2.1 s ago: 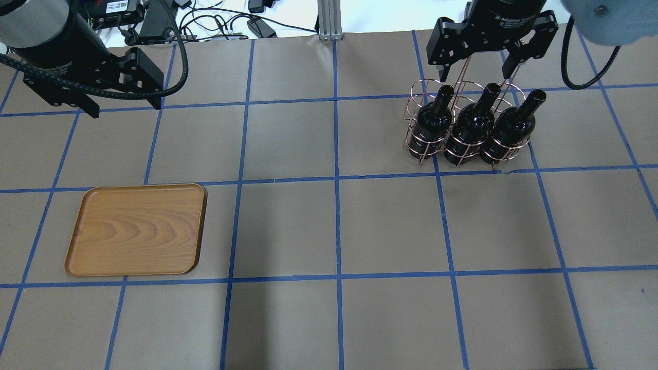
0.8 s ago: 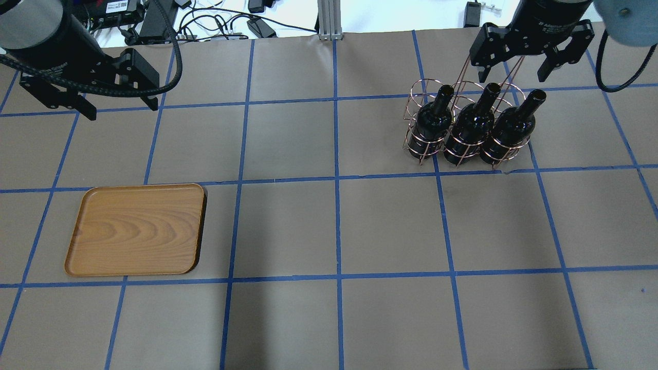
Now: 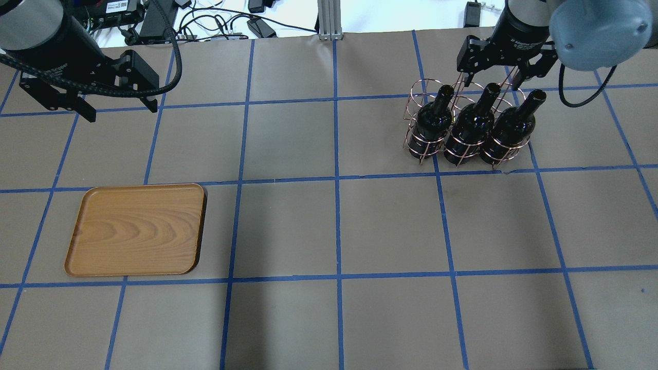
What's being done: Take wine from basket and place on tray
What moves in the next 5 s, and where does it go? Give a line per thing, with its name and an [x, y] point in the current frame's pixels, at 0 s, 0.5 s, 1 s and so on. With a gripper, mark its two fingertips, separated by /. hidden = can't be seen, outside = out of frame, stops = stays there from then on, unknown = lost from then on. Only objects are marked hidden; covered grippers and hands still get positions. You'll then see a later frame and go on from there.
dark wine bottle: [471, 125] [471, 125] [471, 125] [474, 120] [471, 117] [450, 128] [430, 139] [356, 156] [329, 167] [323, 174] [317, 181]
robot's right gripper: [469, 82]/[515, 85] [471, 94]/[505, 96] [474, 101]/[501, 103] [479, 100]/[495, 101] [498, 77]/[517, 78] [508, 80]/[532, 81] [398, 122]/[419, 125] [328, 137]/[346, 140] [303, 151]/[320, 155] [302, 158]/[318, 161] [297, 153]/[317, 157]

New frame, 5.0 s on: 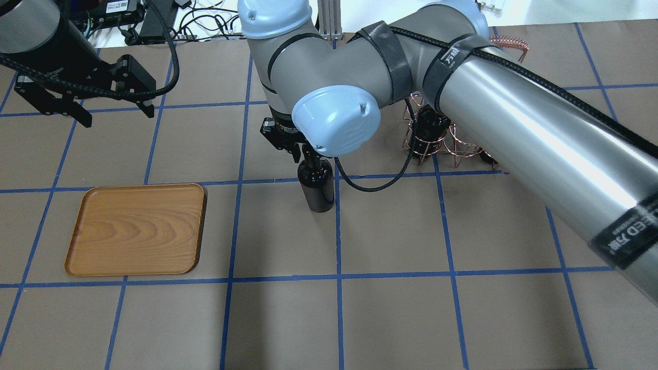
dark wine bottle: [317, 182] [317, 182] [317, 182] [317, 182] [317, 182] [317, 182] [306, 178] [265, 170] [181, 185] [120, 203] [112, 209]
robot's left gripper: [92, 123]/[150, 113] [102, 126]/[158, 116] [180, 146]/[232, 134] [249, 160]/[297, 145] [282, 157]/[327, 144] [290, 158]/[328, 149] [301, 155]/[316, 153] [249, 138]/[265, 138] [141, 153]/[158, 156] [63, 175]/[80, 178] [66, 186]/[81, 188]
robot's right gripper: [296, 150]/[318, 155] [329, 99]/[381, 105] [429, 75]/[489, 73] [455, 74]/[516, 72] [453, 81]/[513, 80] [452, 86]/[511, 85] stops

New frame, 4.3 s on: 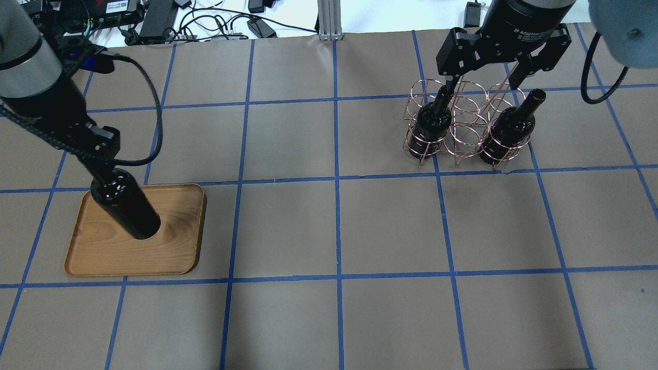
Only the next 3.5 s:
dark wine bottle: [122, 200] [115, 207] [107, 214] [106, 218] stops
robot's left gripper: [75, 169]/[92, 172] [64, 183]/[79, 185] [68, 187]/[83, 189] [68, 187]/[86, 189] [53, 165]/[94, 168] [91, 122]/[146, 117] [145, 113]/[199, 107] [146, 102]/[200, 101]

